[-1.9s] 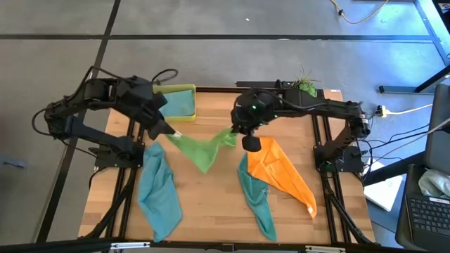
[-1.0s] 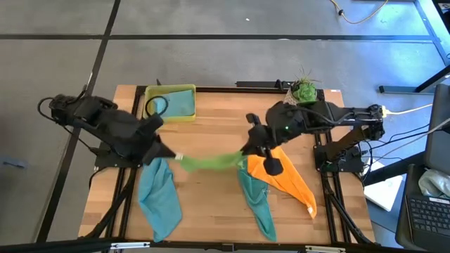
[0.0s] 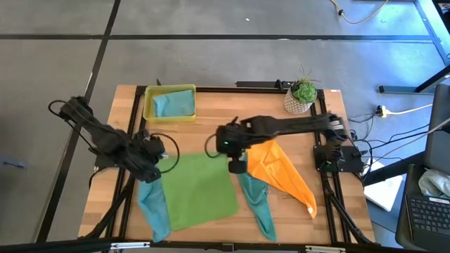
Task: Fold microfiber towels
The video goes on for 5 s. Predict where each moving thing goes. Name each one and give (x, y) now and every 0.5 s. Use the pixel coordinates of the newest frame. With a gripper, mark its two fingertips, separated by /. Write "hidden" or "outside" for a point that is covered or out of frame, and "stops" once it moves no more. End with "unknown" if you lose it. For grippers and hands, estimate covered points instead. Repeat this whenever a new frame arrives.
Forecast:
green microfiber towel: (198, 191) (201, 182) (205, 170) (206, 170) (207, 180) stops
orange microfiber towel: (280, 173) (280, 173) (280, 173) (280, 173) (280, 173) (280, 173) (280, 173) (281, 173) (287, 170) (301, 164) (300, 161)
dark teal microfiber towel: (257, 197) (257, 197) (257, 197) (257, 197) (257, 197) (257, 197) (257, 197) (258, 197) (266, 193) (287, 184) (281, 178)
robot's left gripper: (162, 157)/(162, 157) (163, 147)/(163, 147) (168, 129)/(168, 129) (168, 144)/(168, 144) (174, 168)/(174, 168) (177, 193)/(177, 193) (175, 195)/(176, 196) (176, 200)/(178, 207) (169, 185)/(172, 192) (164, 178)/(167, 184) (164, 171)/(169, 176)
robot's right gripper: (226, 155)/(226, 154) (225, 137)/(225, 137) (229, 124)/(229, 123) (231, 136)/(231, 136) (238, 172)/(238, 171) (241, 191)/(241, 191) (242, 193)/(242, 192) (246, 195)/(246, 188) (245, 182)/(246, 178) (279, 166)/(279, 162) (254, 163)/(256, 159)

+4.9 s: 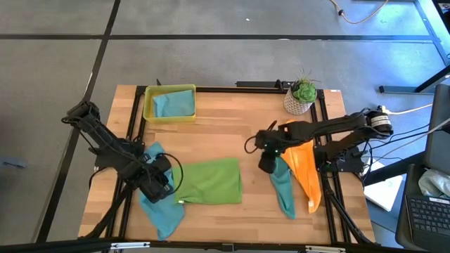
robot's left gripper: (162, 173)/(167, 179) (175, 173)/(180, 174) (168, 170)/(172, 170) (167, 171)/(171, 171) (168, 173)/(172, 173) (169, 173)/(173, 172) (168, 172)/(172, 172) (173, 169)/(178, 169) (173, 170)/(178, 170) (172, 171)/(177, 171) (176, 174)/(180, 174)
robot's right gripper: (262, 160)/(263, 156) (246, 164)/(248, 161) (239, 156)/(241, 154) (233, 166)/(236, 164) (237, 165)/(240, 163) (234, 162)/(237, 161) (234, 163)/(235, 163) stops

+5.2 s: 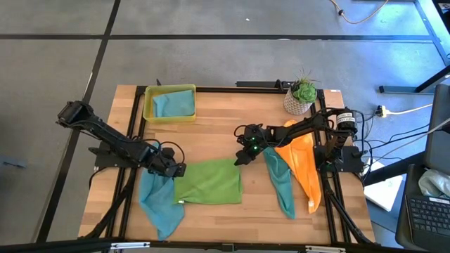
green microfiber towel: (208, 182) (208, 182) (208, 182) (208, 182) (209, 183) (212, 175) (215, 168) (215, 155) (213, 144) (214, 142) (222, 151)
robot's left gripper: (176, 174)/(180, 174) (177, 172)/(181, 172) (178, 170)/(180, 170) (179, 171)/(179, 171) (177, 172)/(177, 172) (178, 166)/(178, 166) (180, 163)/(180, 163) (181, 151)/(181, 151) (180, 145)/(180, 145) (180, 142)/(180, 142) (182, 153)/(182, 153)
robot's right gripper: (235, 165)/(235, 165) (235, 165)/(235, 164) (233, 162)/(233, 162) (235, 163)/(235, 163) (238, 163)/(238, 163) (247, 158)/(247, 158) (245, 148)/(245, 148) (247, 136)/(247, 136) (249, 133)/(249, 133) (251, 133)/(251, 133) (251, 148)/(251, 148)

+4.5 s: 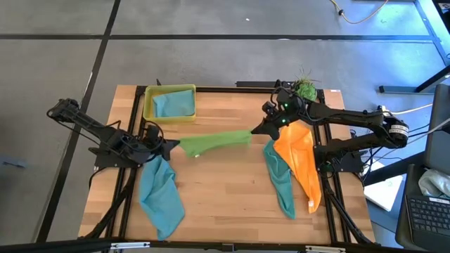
green microfiber towel: (214, 142) (222, 151) (231, 159) (237, 160) (238, 159) (238, 159) (238, 159) (237, 160) (226, 169) (217, 180) (218, 182)
robot's left gripper: (180, 142)/(180, 142) (182, 153)/(182, 153) (180, 165)/(180, 165) (177, 147)/(177, 147) (179, 150)/(179, 150) (197, 143)/(197, 143) (221, 151)/(221, 151) (214, 162)/(214, 162) (202, 176)/(202, 176) (202, 191)/(202, 191) (227, 186)/(227, 186)
robot's right gripper: (251, 133)/(251, 133) (251, 148)/(251, 148) (263, 152)/(263, 152) (261, 143)/(261, 143) (268, 134)/(271, 133) (263, 131)/(266, 127) (265, 140)/(267, 137) (273, 151)/(273, 151) (276, 148)/(276, 147) (272, 158)/(272, 157) (270, 181)/(270, 180)

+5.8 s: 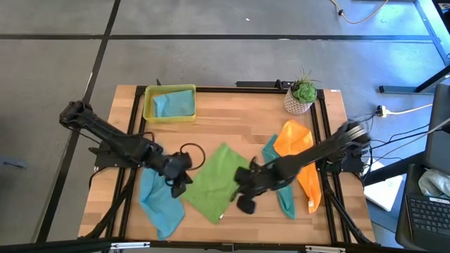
green microfiber towel: (218, 182) (218, 182) (218, 182) (218, 182) (218, 185) (220, 188) (222, 189) stops
robot's left gripper: (192, 182)/(192, 182) (176, 186)/(176, 186) (171, 188)/(171, 188) (172, 186)/(172, 186) (172, 187)/(172, 187) (172, 188)/(172, 188) (173, 210)/(173, 211) (178, 217)/(177, 220) (187, 215)/(185, 220) (196, 216)/(194, 223) (199, 217)/(197, 223)
robot's right gripper: (238, 191)/(238, 191) (221, 206)/(222, 203) (214, 222)/(215, 211) (212, 226)/(211, 215) (215, 227)/(216, 219) (222, 225)/(222, 224) (229, 220)/(229, 219) (224, 222)/(224, 222) (222, 219)/(222, 219) (220, 215)/(220, 215) (217, 212)/(217, 212)

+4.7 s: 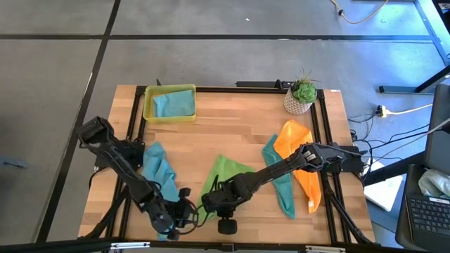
green microfiber towel: (224, 188) (225, 190) (225, 190) (230, 190) (236, 190) (238, 193) (238, 191) (240, 190) (242, 187) stops
robot's left gripper: (199, 215)/(197, 222) (199, 214)/(198, 221) (197, 212)/(197, 218) (201, 215)/(201, 215) (203, 206)/(203, 206) (208, 199)/(208, 199) (212, 196)/(212, 196) (220, 184)/(220, 184) (221, 181)/(221, 181) (222, 172)/(222, 173) (216, 176)/(216, 180)
robot's right gripper: (220, 214)/(220, 214) (215, 211)/(215, 211) (218, 211)/(218, 211) (231, 216)/(231, 215) (244, 212)/(244, 212) (243, 213)/(243, 213) (245, 215)/(245, 215) (256, 204)/(256, 204) (258, 188)/(258, 188) (257, 177)/(258, 176) (260, 177)/(261, 170)

